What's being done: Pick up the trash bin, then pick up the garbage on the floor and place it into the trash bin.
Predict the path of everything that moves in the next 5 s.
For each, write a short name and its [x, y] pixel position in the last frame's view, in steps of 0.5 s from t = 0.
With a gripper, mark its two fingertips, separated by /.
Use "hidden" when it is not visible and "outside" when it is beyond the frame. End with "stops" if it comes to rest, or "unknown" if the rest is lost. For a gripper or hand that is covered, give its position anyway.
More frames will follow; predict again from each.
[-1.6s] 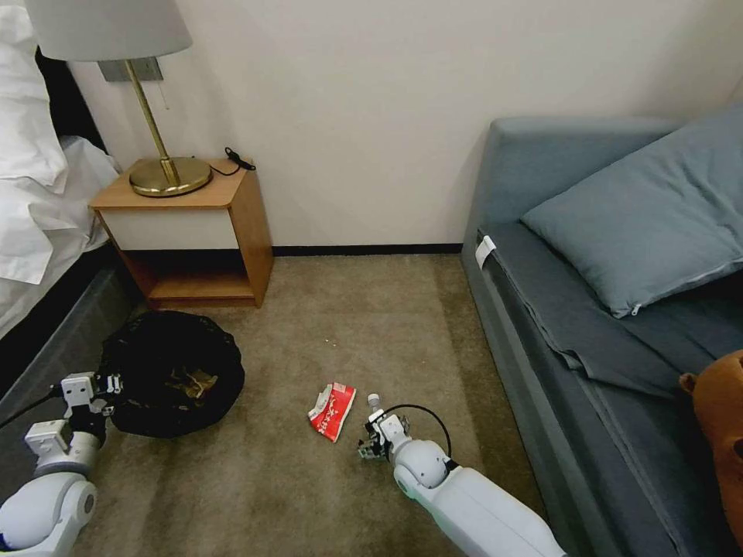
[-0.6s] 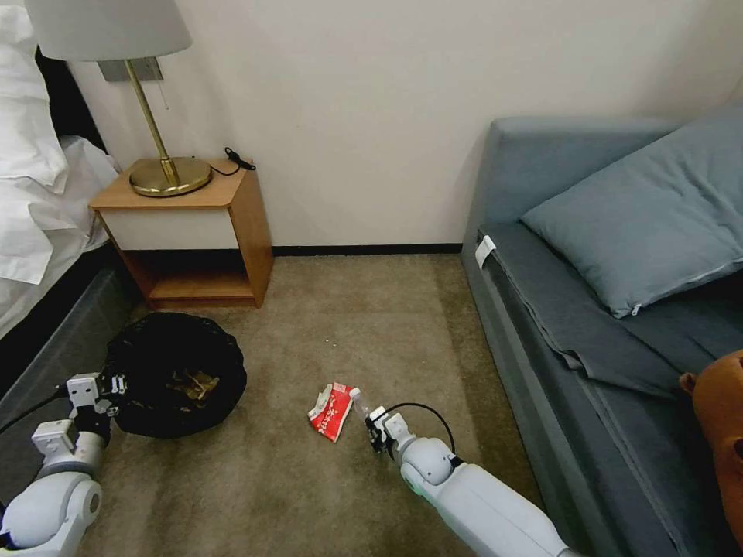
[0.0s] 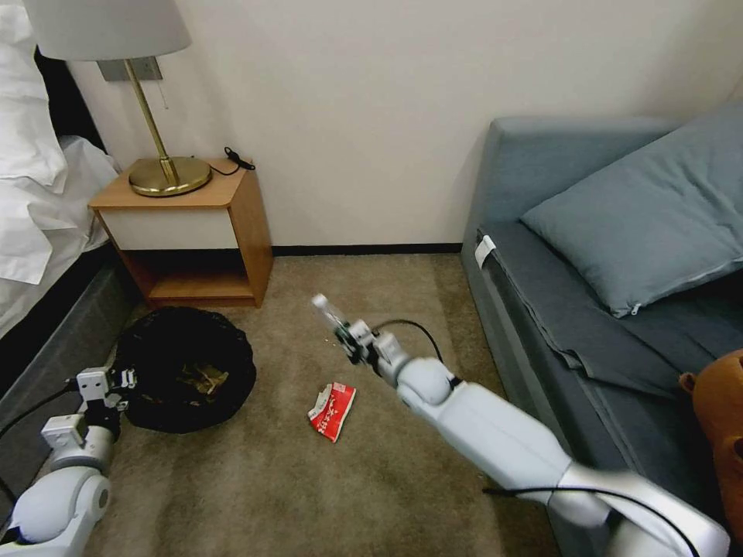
trash bin with black liner: [186, 369] [193, 365] [200, 361] [203, 360] [190, 366] [179, 369] [181, 368] [184, 370] stops
clear plastic bottle: [339, 327] [288, 331] [236, 335] hidden hidden [184, 390] [186, 390] [188, 392] stops
robot's left gripper: [127, 357]/[129, 356] [147, 342]/[149, 342] [150, 346]/[152, 346] [151, 347]/[153, 347] [144, 351]/[147, 350] [116, 357]/[119, 357] [123, 354]/[126, 354] [126, 356]/[128, 356] [131, 356]/[134, 356] stops
robot's right gripper: [348, 333]/[342, 338] [246, 305]/[239, 311] [213, 344]/[206, 350] [223, 346]/[202, 364] [234, 337]/[197, 369] [318, 340]/[283, 363] [323, 375]/[289, 398] [334, 385]/[301, 407] [350, 397]/[320, 418] [336, 396]/[307, 417] [341, 394]/[315, 413]

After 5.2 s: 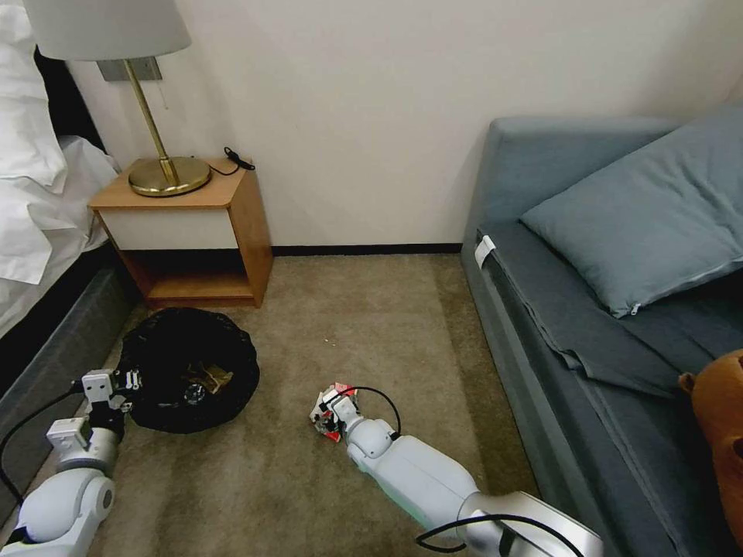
trash bin with black liner: [189, 370] [190, 368] [189, 370] [188, 371] [181, 370] [175, 366] [182, 364] [195, 361] [206, 358] [206, 360] [196, 351]
crumpled red and white carton: [333, 411] [333, 409] [328, 401] [317, 393] [303, 379] [310, 348] [304, 285] [242, 309] [196, 335] [213, 375] [201, 372]
robot's left gripper: [133, 356]/[136, 355] [134, 354]/[136, 354] [134, 358]/[136, 358] [134, 358]/[137, 358] [121, 356]/[124, 356] [116, 352]/[119, 352] [125, 350]/[127, 349] [142, 345]/[144, 344] stops
robot's right gripper: [343, 396]/[317, 415] [334, 406]/[319, 418] [328, 413]/[328, 413] [322, 410]/[321, 410] [302, 391]/[301, 391] [308, 359]/[308, 359] [293, 297]/[293, 298] [216, 313]/[215, 313] [197, 348]/[197, 348] [215, 361]/[199, 370] [244, 318]/[203, 337]

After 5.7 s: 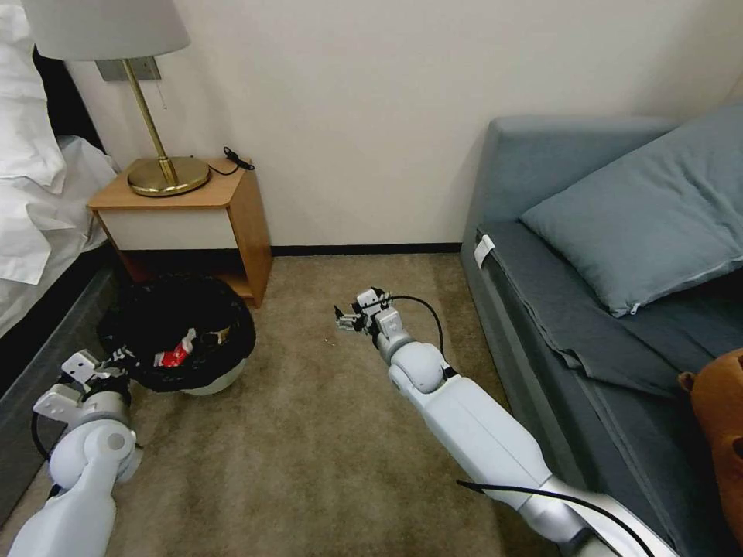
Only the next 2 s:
trash bin with black liner: [179, 334] [174, 360] stops
crumpled red and white carton: [175, 352] [188, 375] hidden hidden hidden
robot's left gripper: [124, 344]/[125, 343] [123, 379]/[125, 377] [118, 390]/[134, 373] [83, 390]/[127, 360] [125, 344]/[180, 342]
robot's right gripper: [372, 289]/[336, 308] [368, 309]/[333, 328] [365, 317]/[329, 335] [371, 315]/[333, 332] [397, 312]/[358, 321]

